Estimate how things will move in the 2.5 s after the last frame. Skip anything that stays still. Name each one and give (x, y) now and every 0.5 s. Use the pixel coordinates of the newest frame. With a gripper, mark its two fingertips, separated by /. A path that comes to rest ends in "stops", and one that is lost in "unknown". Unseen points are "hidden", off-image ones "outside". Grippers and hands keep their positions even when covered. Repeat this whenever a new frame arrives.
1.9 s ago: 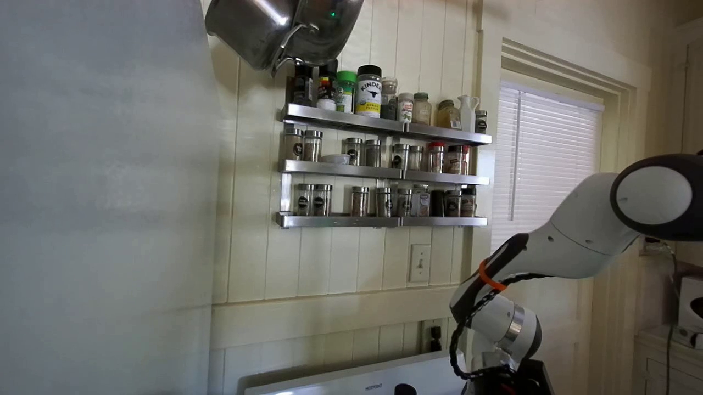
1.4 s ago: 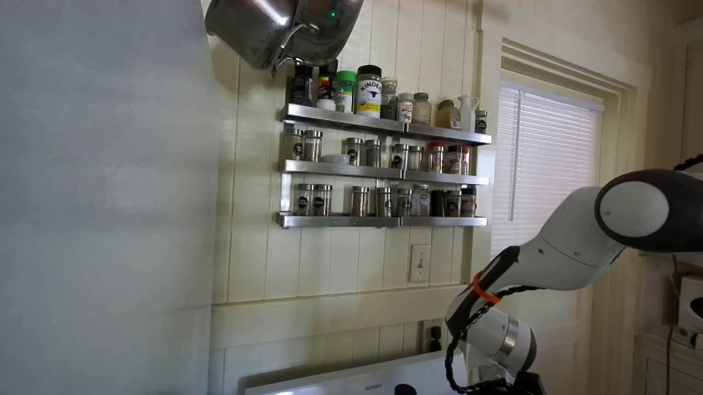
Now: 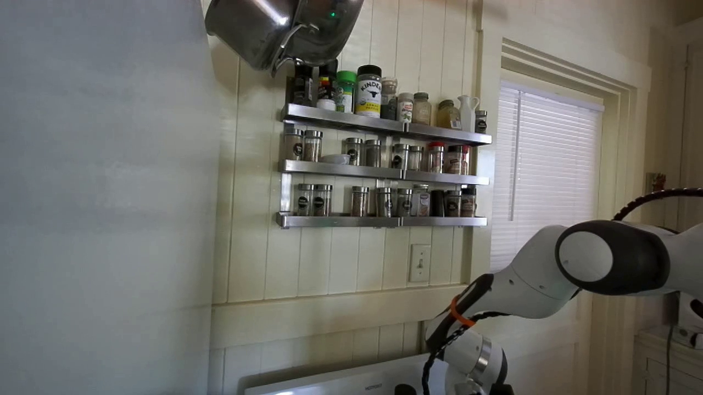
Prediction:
gripper: outside outside outside outside outside/(510, 387) (562, 346)/(521, 336)

